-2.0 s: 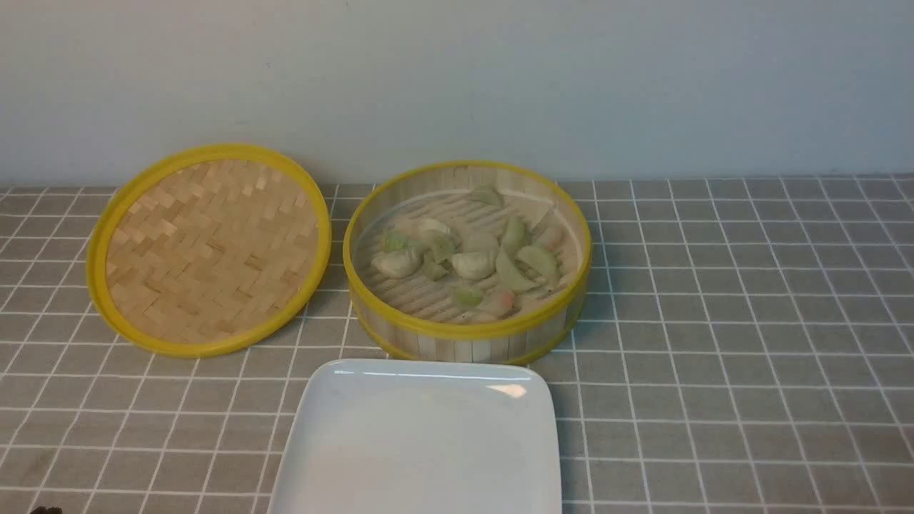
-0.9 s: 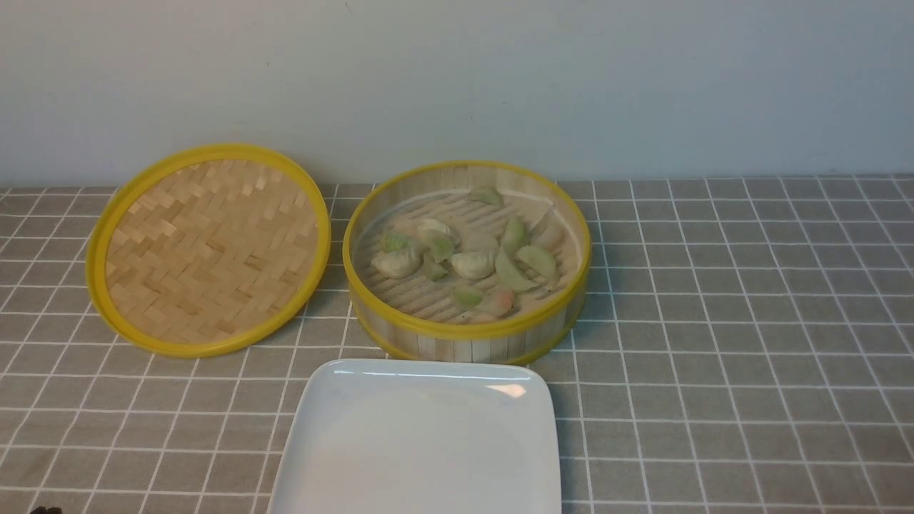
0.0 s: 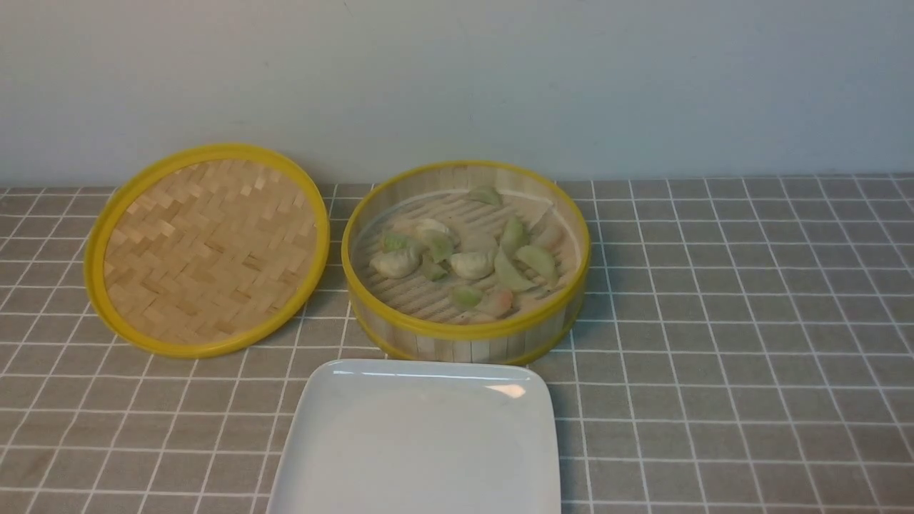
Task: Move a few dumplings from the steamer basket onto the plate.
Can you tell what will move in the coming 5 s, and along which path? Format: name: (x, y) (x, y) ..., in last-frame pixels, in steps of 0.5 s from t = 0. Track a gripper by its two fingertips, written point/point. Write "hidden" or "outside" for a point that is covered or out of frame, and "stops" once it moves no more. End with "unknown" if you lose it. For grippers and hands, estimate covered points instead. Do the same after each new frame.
white dumpling: (396, 263) (396, 263) (396, 263) (396, 263) (396, 263) (396, 263) (395, 256) (394, 251) (391, 347) (388, 443) (399, 476)
robot's left gripper: outside (167, 272)/(167, 272) (280, 288)/(280, 288) (348, 220)/(348, 221) (397, 232)/(421, 248) (394, 246)/(421, 266) (392, 261)/(404, 271) (399, 199)/(409, 205) (397, 227)/(409, 232) (389, 442)/(400, 451) (375, 433)/(406, 458)
robot's right gripper: outside outside outside (904, 366)/(904, 366) (887, 350)/(887, 350) (886, 351)/(886, 351) (879, 368)/(880, 368) (869, 371)/(870, 371) (865, 376)/(866, 376) (860, 377)/(860, 377) (852, 381)/(852, 381)

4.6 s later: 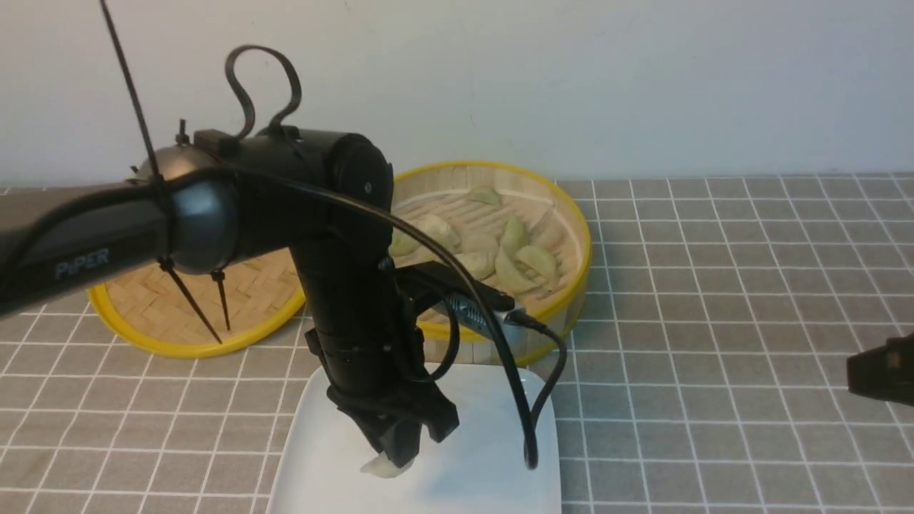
white dumpling: (387, 463) (402, 479) (414, 493) stops
pale green dumpling: (538, 261) (538, 261) (538, 261) (538, 261) (537, 256) (529, 230) (521, 204) (493, 339) (470, 447) stops
robot's left gripper: (389, 447)/(400, 456) (373, 426)/(408, 452) (347, 293)/(347, 293) (55, 203)/(55, 203) outside outside outside outside outside outside (72, 66)/(72, 66)
robot's right gripper: (860, 377)/(860, 377) (851, 369)/(852, 369) (703, 235)/(704, 235) (553, 221)/(567, 214) (534, 262)/(560, 249) (540, 266)/(558, 258) (500, 196)/(523, 190) (456, 409)/(477, 397) (434, 392)/(476, 373) (548, 105)/(554, 103) outside

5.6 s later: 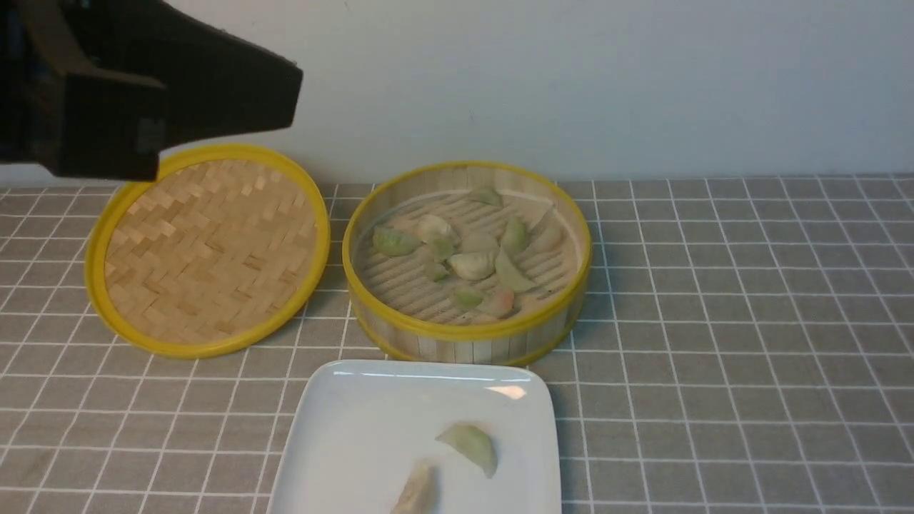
robot's left gripper: (281, 92)/(281, 92) (231, 109)/(231, 109) (117, 215)/(117, 215) (120, 237)/(120, 237) (43, 414)/(43, 414) outside stops

